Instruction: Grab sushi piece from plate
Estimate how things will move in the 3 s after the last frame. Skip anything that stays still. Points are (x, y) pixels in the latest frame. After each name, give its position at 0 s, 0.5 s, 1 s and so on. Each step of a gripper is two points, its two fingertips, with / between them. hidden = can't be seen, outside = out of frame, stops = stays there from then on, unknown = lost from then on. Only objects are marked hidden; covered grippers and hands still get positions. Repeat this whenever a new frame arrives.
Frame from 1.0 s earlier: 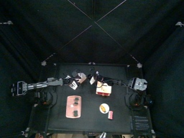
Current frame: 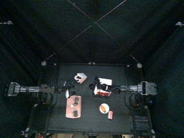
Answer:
left gripper: (76, 93)/(76, 87) (73, 96)/(73, 90) (72, 97)/(72, 92) stops
right gripper: (89, 88)/(90, 86) (86, 95)/(86, 93) (79, 101)/(80, 98) (75, 101)/(76, 97) stops

